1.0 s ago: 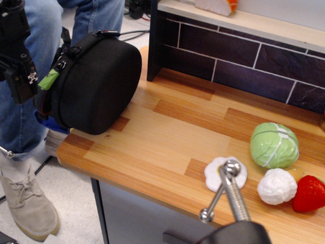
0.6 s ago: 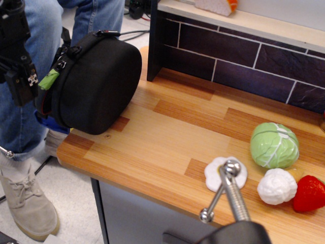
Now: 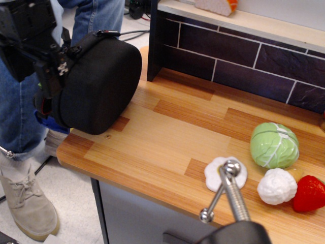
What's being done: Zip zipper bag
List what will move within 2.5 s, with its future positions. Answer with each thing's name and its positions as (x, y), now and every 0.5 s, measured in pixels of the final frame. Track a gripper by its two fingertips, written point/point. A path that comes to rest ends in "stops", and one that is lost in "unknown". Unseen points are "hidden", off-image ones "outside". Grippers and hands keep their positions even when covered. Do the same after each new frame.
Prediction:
black robot gripper: (52, 96)/(21, 80) (58, 92)/(34, 79) (52, 96)/(41, 89) (46, 101)/(39, 97) (26, 133)/(20, 129) (28, 148)/(23, 143)

